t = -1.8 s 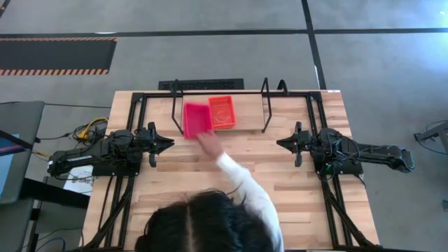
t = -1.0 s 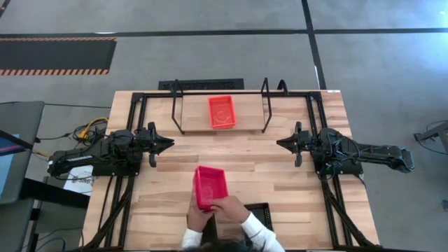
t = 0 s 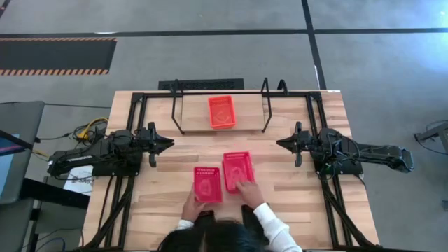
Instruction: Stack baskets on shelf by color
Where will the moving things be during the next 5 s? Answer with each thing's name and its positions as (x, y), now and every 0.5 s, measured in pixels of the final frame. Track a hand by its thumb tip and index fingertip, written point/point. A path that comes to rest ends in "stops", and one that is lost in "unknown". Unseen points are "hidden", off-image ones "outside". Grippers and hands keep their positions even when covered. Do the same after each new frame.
pink plastic basket: (208, 184) (211, 184) (207, 180) (202, 175) (196, 170) (194, 165) (196, 164) (196, 162) stops
pink plastic basket: (239, 170) (240, 178) (243, 171) (246, 161) (249, 152) (249, 152) (249, 151) (244, 153) (236, 156) stops
pink plastic basket: (237, 174) (240, 180) (241, 182) (242, 184) (239, 185) (231, 185) (226, 188) (222, 189) (218, 187) stops
black plastic basket: (203, 229) (203, 229) (203, 229) (203, 229) (203, 229) (203, 229) (203, 229) hidden hidden hidden (225, 215)
black plastic basket: (257, 222) (257, 222) (257, 222) (257, 222) (257, 222) (257, 222) (257, 222) (257, 222) (257, 222) (266, 221) (278, 220)
black plastic basket: (257, 222) (257, 222) (257, 222) (257, 222) (257, 222) (257, 222) (257, 222) (257, 222) (257, 222) (266, 221) (278, 220)
hand on the left: (206, 203)/(195, 186) (206, 197)/(196, 186) (209, 190)/(201, 181) (212, 183)/(207, 175) (213, 176)/(211, 169) (210, 175)/(210, 169) (211, 177)/(211, 170) (211, 177)/(209, 168) (209, 175)/(205, 165) (213, 186)/(208, 176) (218, 200)/(214, 190)
hand on the right: (239, 190)/(237, 182) (239, 198)/(237, 190) (234, 198)/(232, 189) (228, 195)/(227, 185) (221, 189)/(222, 177) (220, 192)/(220, 182) (228, 179)/(229, 172) (229, 169)/(231, 161) (223, 173)/(224, 164) (249, 198)/(251, 188) (283, 227)/(286, 217)

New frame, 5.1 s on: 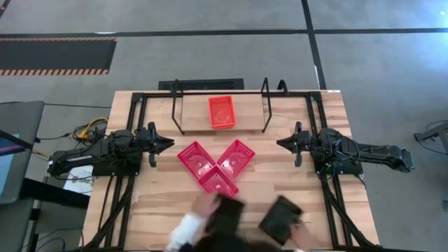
pink plastic basket: (236, 158) (236, 158) (236, 158) (236, 158) (236, 158) (237, 157) (286, 193) (290, 191) (293, 188) stops
black plastic basket: (225, 215) (276, 190) (275, 192) (268, 195) (262, 200) stops
black plastic basket: (281, 220) (300, 226) (303, 227) (301, 227) (299, 225) (300, 226) (300, 226) (300, 226) (300, 226) (300, 226) (273, 196)
black plastic basket: (281, 220) (300, 226) (303, 227) (302, 227) (303, 221) (302, 231) (308, 245) hidden hidden (198, 225) (190, 226)
hand on the left: (219, 202)/(216, 193) (262, 182)/(262, 170) (260, 179)/(259, 169) (257, 180)/(260, 170) (255, 181)/(255, 170) (240, 170)/(233, 161) (272, 195)/(270, 185) (273, 202)/(273, 192) (275, 208)/(277, 199) (231, 209)/(232, 201) (186, 207)/(188, 202)
hand on the right: (290, 233)/(293, 223) (306, 240)/(315, 235) (312, 237)/(318, 230) (313, 227)/(319, 219) (317, 216)/(321, 209) (312, 228)/(318, 221) (315, 246)/(323, 239) outside outside (298, 241)/(289, 230) (273, 210)/(272, 201)

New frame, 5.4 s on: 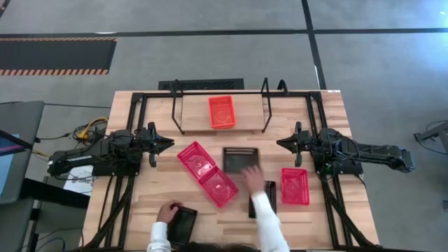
pink plastic basket: (197, 160) (197, 160) (197, 160) (197, 160) (197, 160) (195, 160) (180, 175) (149, 209) (147, 215) (148, 215) (149, 224)
black plastic basket: (241, 160) (232, 155) stops
black plastic basket: (179, 228) hidden hidden hidden hidden (179, 228) (178, 224) (176, 213) (176, 207) (173, 223) hidden
orange plastic basket: (222, 112) (222, 111) (223, 107) (251, 153) (279, 199) (295, 227) stops
hand on the left: (176, 209)/(182, 204) outside outside outside outside (240, 200)/(240, 189) (183, 195)/(178, 185) (161, 231)/(153, 223) (155, 235)/(147, 229) (154, 233)/(146, 227) outside
hand on the right: (244, 172)/(251, 167) (219, 127)/(223, 120) (217, 132)/(218, 124) (244, 166)/(247, 158) (270, 201)/(275, 192) (257, 217)/(261, 207) (204, 205)/(204, 197) (178, 197)/(177, 189) (187, 186)/(188, 177) (201, 183)/(203, 174) (217, 130)/(220, 123)

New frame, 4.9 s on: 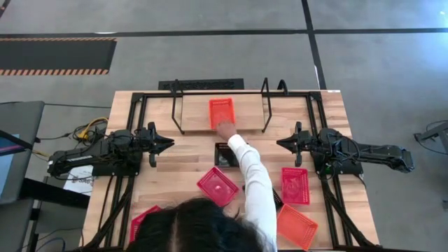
pink plastic basket: (148, 224) (150, 223) (150, 225) (150, 227) (153, 225) (169, 211) (169, 211) (150, 220) (145, 211) (151, 209) (146, 218)
black plastic basket: hidden hidden hidden (173, 223) (173, 223) hidden (173, 223) (175, 224) (181, 226) stops
orange plastic basket: (222, 113) (209, 113) (201, 136) (193, 159) stops
orange plastic basket: (222, 114) (216, 119) (216, 121) stops
hand on the left: outside outside outside outside (155, 241)/(148, 236) (168, 227)/(162, 221) (175, 226)/(168, 220) (164, 233)/(157, 227) (158, 229)/(149, 222) (156, 229)/(148, 223) (157, 236)/(149, 232)
hand on the right: (218, 129)/(221, 122) (213, 137)/(216, 127) (214, 153)/(217, 142) (216, 169)/(219, 157) (217, 168)/(219, 158) (259, 190)/(269, 177) (267, 198)/(278, 186) (233, 189)/(237, 176) (193, 213)/(196, 204) (193, 212)/(194, 204) (194, 200)/(199, 192)

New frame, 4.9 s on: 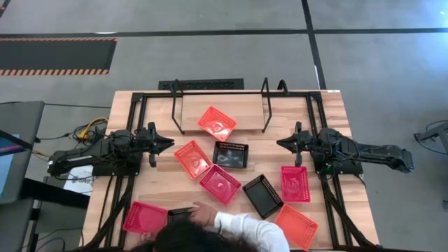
black plastic basket: (262, 196) (262, 196) (262, 196) (262, 196) (262, 196) (262, 196) (262, 196) (262, 196) (262, 196) (263, 202) (265, 205)
black plastic basket: (230, 155) (230, 155) (230, 155) (230, 155) (230, 155) (233, 153) (236, 152) (239, 150) stops
black plastic basket: (182, 227) (183, 224) (183, 223) (183, 225) (183, 225) (184, 222) (185, 219) stops
orange plastic basket: (217, 124) (217, 124) (214, 122) (167, 182) (165, 186) (163, 185) (161, 184) stops
hand on the left: (156, 236)/(148, 232) (161, 234)/(151, 229) (162, 233)/(152, 227) (165, 225)/(158, 219) outside outside outside (169, 206)/(163, 201) (213, 193)/(202, 179) (249, 211)/(251, 201) (241, 190)/(241, 180)
hand on the right: (189, 211)/(194, 203) (216, 160)/(219, 150) (220, 142)/(222, 133) (158, 202)/(150, 193) (165, 205)/(160, 197) (184, 193)/(182, 184) (206, 176)/(205, 166) (234, 165)/(234, 149) (286, 224)/(300, 209) (279, 212)/(291, 200) (282, 213)/(292, 200)

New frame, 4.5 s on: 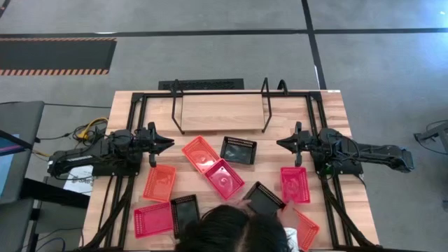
black plastic basket: (263, 202) (265, 205) (267, 208) (268, 210) (269, 210) (269, 211) (269, 212) hidden (265, 219) stops
black plastic basket: (239, 150) (240, 153) (240, 156) (241, 158) stops
orange plastic basket: (297, 228) (300, 228) (303, 228) stops
hand on the left: (249, 211)/(251, 201) (241, 190)/(241, 180) (233, 170)/(231, 159) (228, 158)/(225, 148) (229, 158)/(225, 149) (241, 168)/(237, 158) (286, 204)/(287, 192) (284, 207)/(286, 197) (280, 207)/(281, 196) (254, 200)/(249, 187) (195, 206)/(191, 194)
hand on the right: (279, 212)/(291, 200) (282, 213)/(292, 200) (285, 214)/(292, 201) (286, 214)/(293, 201) (287, 214)/(293, 202) (287, 215)/(293, 205) (288, 223)/(296, 214) outside outside (289, 220)/(295, 214) (235, 224)/(236, 218)

